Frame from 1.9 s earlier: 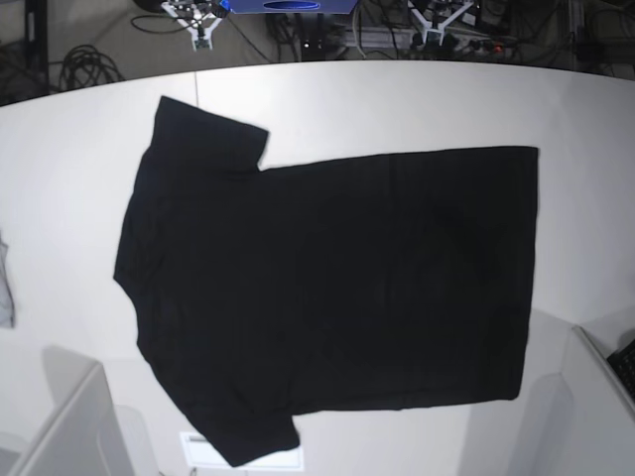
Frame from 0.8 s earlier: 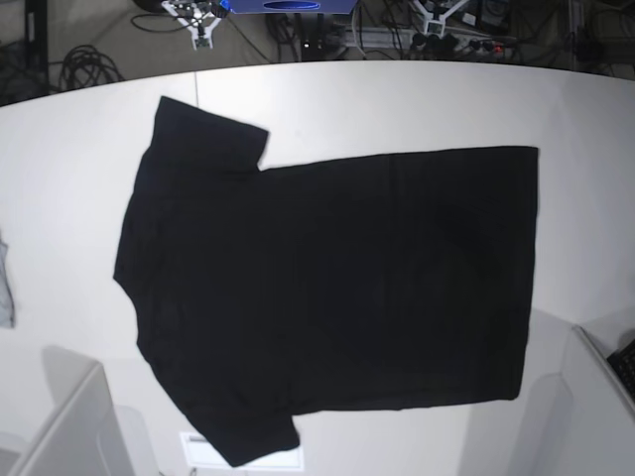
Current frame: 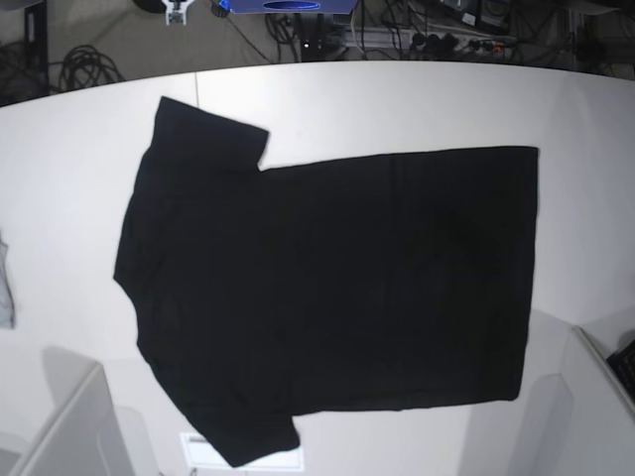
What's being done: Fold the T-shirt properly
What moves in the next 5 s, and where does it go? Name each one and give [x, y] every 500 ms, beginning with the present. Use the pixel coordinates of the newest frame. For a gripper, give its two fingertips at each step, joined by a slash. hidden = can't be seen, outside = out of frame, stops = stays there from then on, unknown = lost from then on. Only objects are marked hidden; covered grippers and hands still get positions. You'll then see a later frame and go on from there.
black T-shirt: [320, 281] [320, 281] [320, 281] [320, 281] [320, 281] [320, 281] [320, 281] [320, 281] [320, 281] [320, 281] [316, 265]
robot's left gripper: outside [483, 7]/[483, 7] [483, 43]/[482, 43] [501, 101]/[501, 101] [537, 113]/[525, 114] [569, 111]/[531, 124] [554, 133]/[519, 147] [559, 137]/[530, 159] [536, 161]/[508, 181] [519, 162]/[518, 163] [518, 143]/[517, 143]
robot's right gripper: outside [172, 0]/[172, 0] [115, 64]/[115, 64] [132, 137]/[132, 137] [168, 156]/[138, 145] [153, 149]/[127, 134] [177, 142]/[159, 134] [166, 136]/[166, 136] [167, 137]/[166, 136] [162, 137]/[162, 137] [143, 118]/[142, 118]

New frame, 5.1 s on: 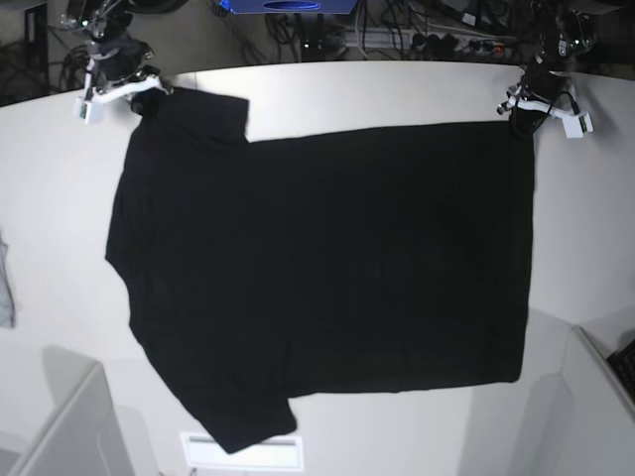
black T-shirt: [316, 262] [316, 245] [316, 247] [318, 260] [319, 272] [321, 282] stops
robot's left gripper: [517, 133]/[516, 134] [517, 131]/[516, 131] [515, 155]/[515, 155] [520, 175]/[519, 175] [531, 199]/[531, 199] [537, 210]/[536, 211] [537, 219]/[537, 220] [533, 225]/[532, 225] [532, 230]/[531, 230] [558, 243]/[521, 268] [582, 171]/[547, 197]
robot's right gripper: [143, 111]/[143, 110] [139, 121]/[138, 120] [145, 159]/[144, 159] [146, 197]/[145, 197] [140, 234]/[139, 234] [151, 252]/[151, 251] [157, 267]/[156, 267] [164, 265]/[163, 264] [160, 267]/[160, 267] [131, 283]/[115, 271] [137, 229]/[115, 207]

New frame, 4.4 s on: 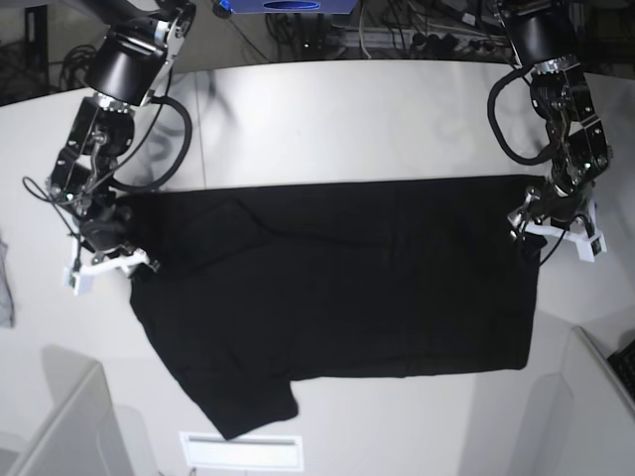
black T-shirt: [321, 287] [321, 287] [321, 287] [321, 287] [321, 287] [321, 287] [322, 275] [323, 249] [324, 223] [325, 208] [326, 193]
robot's left gripper: [551, 238]/[520, 259] [585, 184]/[549, 211] [559, 167]/[526, 192] [550, 189]/[518, 215] [544, 198]/[520, 221] [529, 202]/[528, 203] [534, 189]/[532, 190] [538, 161]/[536, 162] [540, 136]/[538, 137] [541, 121]/[539, 122] [541, 109]/[539, 110]
robot's right gripper: [139, 285]/[124, 273] [131, 243]/[109, 221] [151, 205]/[136, 181] [129, 219]/[117, 194] [127, 227]/[116, 202] [124, 210]/[123, 208] [122, 193]/[121, 191] [119, 161]/[118, 159] [119, 135]/[118, 133] [118, 116]/[118, 114] [115, 105]/[114, 103]

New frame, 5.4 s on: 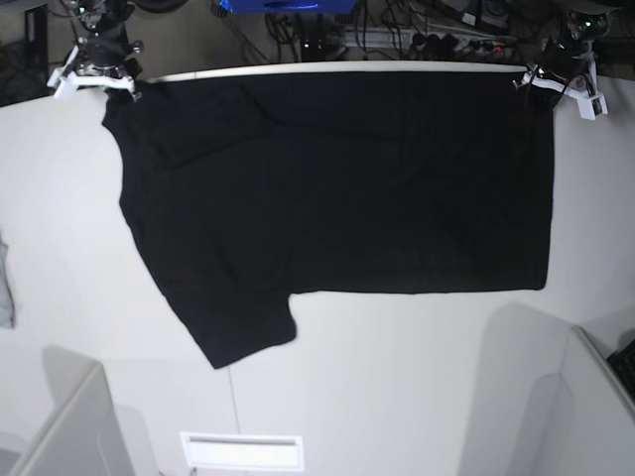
robot's left gripper: [541, 106]/[539, 106] [555, 103]/[529, 115] [616, 163]/[586, 178] [616, 230]/[583, 243] [578, 278]/[543, 287] [570, 295]/[536, 304] [559, 296]/[524, 300] [558, 293]/[523, 297] [555, 276]/[521, 281] [555, 287]/[522, 297] [542, 290]/[515, 295]
robot's right gripper: [114, 105]/[113, 103] [109, 112]/[100, 92] [77, 177]/[66, 159] [68, 252]/[58, 232] [110, 305]/[94, 289] [168, 342]/[148, 330] [180, 331]/[157, 322] [193, 327]/[169, 320] [186, 321]/[185, 320] stops

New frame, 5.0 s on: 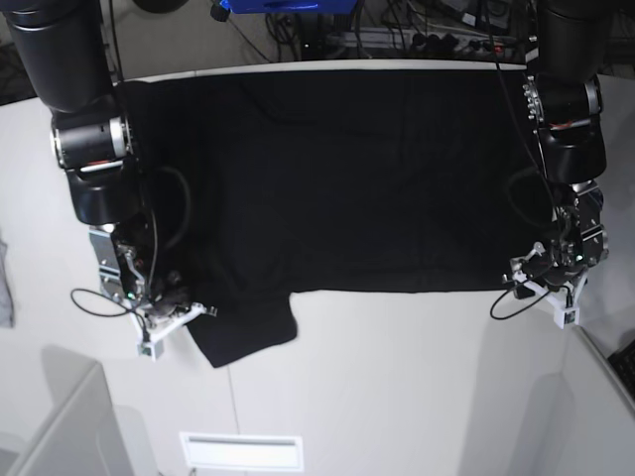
black T-shirt: [326, 189] [326, 189] [326, 189] [327, 186] [330, 181] [328, 171] [328, 160] [328, 154] [330, 147] [332, 142] [332, 141]
robot's left gripper: [542, 290]/[515, 295] [527, 292]/[526, 292] [527, 301]/[526, 301] [537, 280]/[535, 280] [549, 273]/[548, 273] [548, 254]/[547, 254] [552, 241]/[550, 241] [553, 228]/[551, 228] [550, 209]/[549, 209] [548, 197]/[547, 196] [546, 180]/[544, 180]
robot's right gripper: [187, 321]/[186, 321] [186, 321]/[185, 321] [180, 325]/[179, 324] [163, 320]/[162, 320] [152, 302]/[152, 301] [136, 278]/[135, 278] [134, 250]/[134, 250] [142, 227]/[141, 227] [127, 203]/[126, 203] [126, 179]/[125, 179] [140, 161]/[139, 160]

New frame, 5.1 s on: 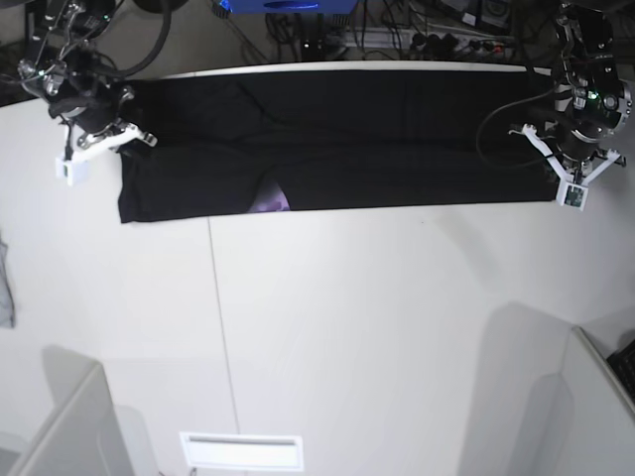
black T-shirt: [332, 141] [334, 140] [334, 139] [334, 139] [334, 141] [334, 156] [334, 190] [334, 203] stops
robot's left gripper: [546, 178]/[544, 177] [551, 174]/[549, 174] [551, 172]/[549, 171] [600, 176]/[564, 172] [557, 160]/[557, 160] [551, 166]/[551, 167] [545, 211]/[545, 211] [543, 232]/[543, 232] [593, 232]/[593, 232] [598, 190]/[561, 205] [560, 209]/[525, 223]
robot's right gripper: [140, 160]/[139, 160] [135, 160]/[134, 160] [135, 154]/[134, 154] [133, 164]/[121, 156] [153, 168]/[152, 168] [154, 182]/[153, 182] [155, 225]/[155, 225] [150, 237]/[150, 237] [146, 247]/[145, 247] [148, 232]/[147, 232] [150, 225]/[149, 224]

